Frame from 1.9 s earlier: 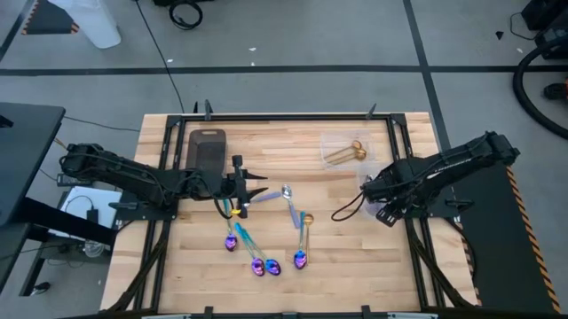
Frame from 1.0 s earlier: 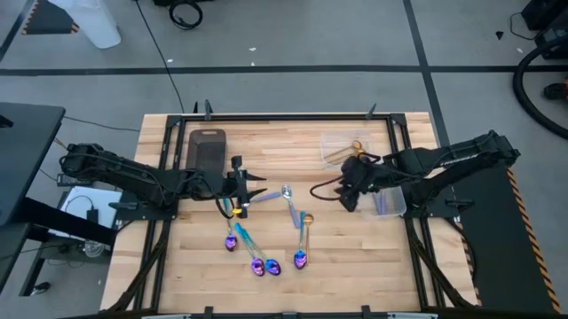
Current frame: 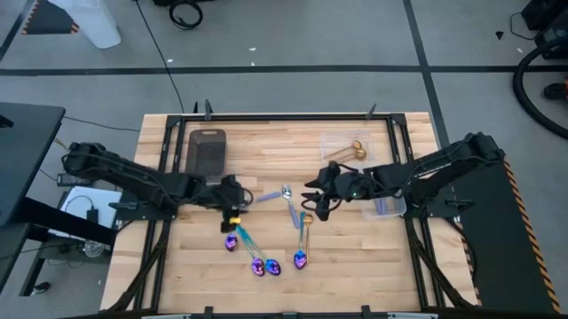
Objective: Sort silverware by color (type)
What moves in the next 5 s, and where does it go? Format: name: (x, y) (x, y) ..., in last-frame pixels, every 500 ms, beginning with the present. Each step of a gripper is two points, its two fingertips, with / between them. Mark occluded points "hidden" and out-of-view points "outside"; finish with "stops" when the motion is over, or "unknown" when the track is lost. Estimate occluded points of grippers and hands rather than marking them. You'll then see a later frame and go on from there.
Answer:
robot's left gripper: (249, 205)/(249, 213) (249, 227)/(248, 236) (249, 234)/(248, 243) (227, 225)/(225, 233) (219, 219)/(214, 226) (234, 220)/(227, 225) (234, 219)/(227, 224) (235, 220)/(229, 225) (233, 219)/(226, 224) (230, 221)/(224, 226) (226, 226)/(225, 226)
robot's right gripper: (302, 194)/(305, 186) (304, 170)/(307, 161) (305, 172)/(308, 164) stops

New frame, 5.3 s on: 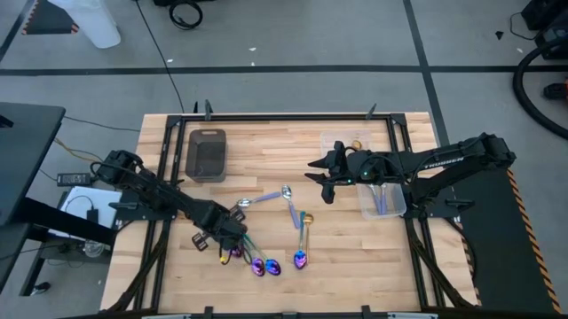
iridescent spoon: (229, 234) (233, 230) (228, 207) (213, 152) (208, 145) (204, 144) (203, 150) (204, 154) (205, 155) stops
robot's left gripper: (226, 233)/(225, 233) (234, 233)/(233, 234) (234, 207)/(234, 208) (220, 154)/(221, 155) (207, 141)/(208, 142) (206, 144)/(207, 145) (203, 155)/(204, 156) stops

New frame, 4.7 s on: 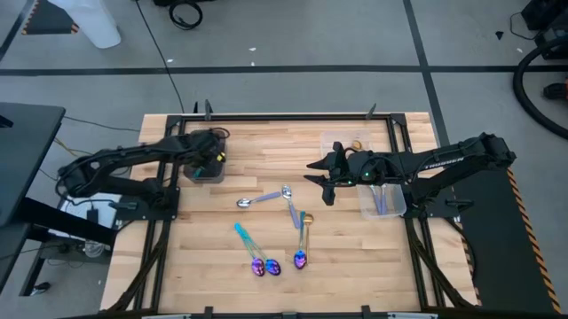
robot's left gripper: (205, 159)/(207, 160) (204, 160)/(206, 161) (203, 159)/(207, 161) (208, 153)/(214, 156) (219, 159)/(225, 164) (231, 171)/(236, 176) (249, 211)/(249, 219) (255, 233)/(254, 241) (256, 246)/(252, 253) (249, 248)/(245, 255) (243, 251)/(242, 254)

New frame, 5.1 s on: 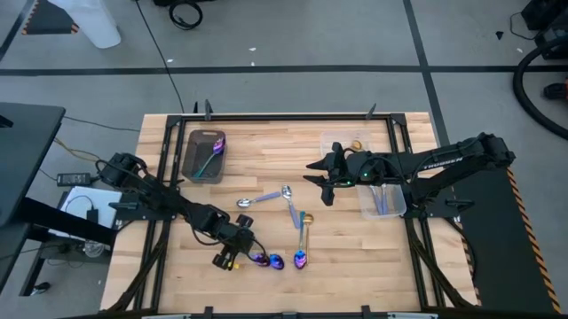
iridescent spoon: (247, 251) (246, 251) (246, 251) (243, 244) (248, 231) (246, 225) (243, 218) (238, 200) (229, 174) (219, 160) (213, 160)
robot's left gripper: (243, 252)/(242, 253) (243, 253)/(242, 254) (244, 251)/(244, 252) (242, 243)/(242, 244) (244, 231)/(244, 232) (245, 225)/(244, 226) (241, 216)/(240, 217) (237, 202)/(237, 203) (225, 169)/(225, 170) (218, 157)/(219, 157) (211, 152)/(212, 152)

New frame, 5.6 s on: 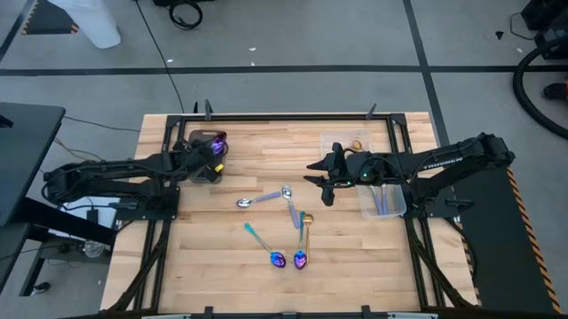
robot's left gripper: (208, 153)/(208, 153) (207, 156)/(207, 157) (205, 157)/(208, 159) (210, 148)/(215, 152) (229, 162)/(232, 167) (248, 198)/(251, 204) (255, 195)/(258, 201) (254, 194)/(257, 200) (255, 200)/(257, 206) (254, 204)/(254, 205) (255, 197)/(255, 198)

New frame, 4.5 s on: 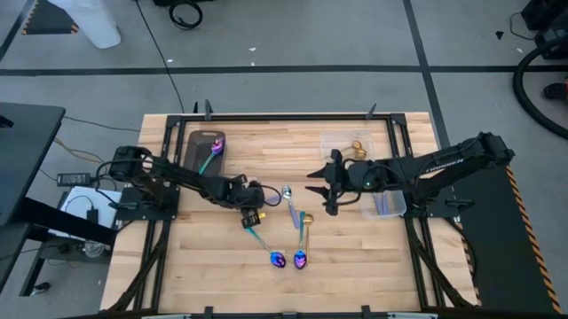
silver spoon with lavender handle: (257, 199) (259, 197) (272, 193) (282, 193) (288, 194) (295, 196) (303, 195) (312, 195) hidden hidden (357, 189)
robot's left gripper: (254, 204)/(254, 205) (255, 197)/(255, 198) (268, 192)/(268, 192) (275, 189)/(276, 189) (281, 190)/(281, 190) (285, 191)/(285, 191) (286, 188)/(287, 193) (287, 190)/(288, 197) stops
robot's right gripper: (305, 186)/(307, 176) (305, 186)/(308, 176) (299, 192)/(302, 183) (293, 197)/(295, 187) (297, 198)/(299, 188) (297, 195)/(298, 191) (301, 195)/(302, 194) (312, 195)/(313, 193) (332, 184)/(333, 182) (346, 186)/(347, 184) (361, 186)/(362, 184)

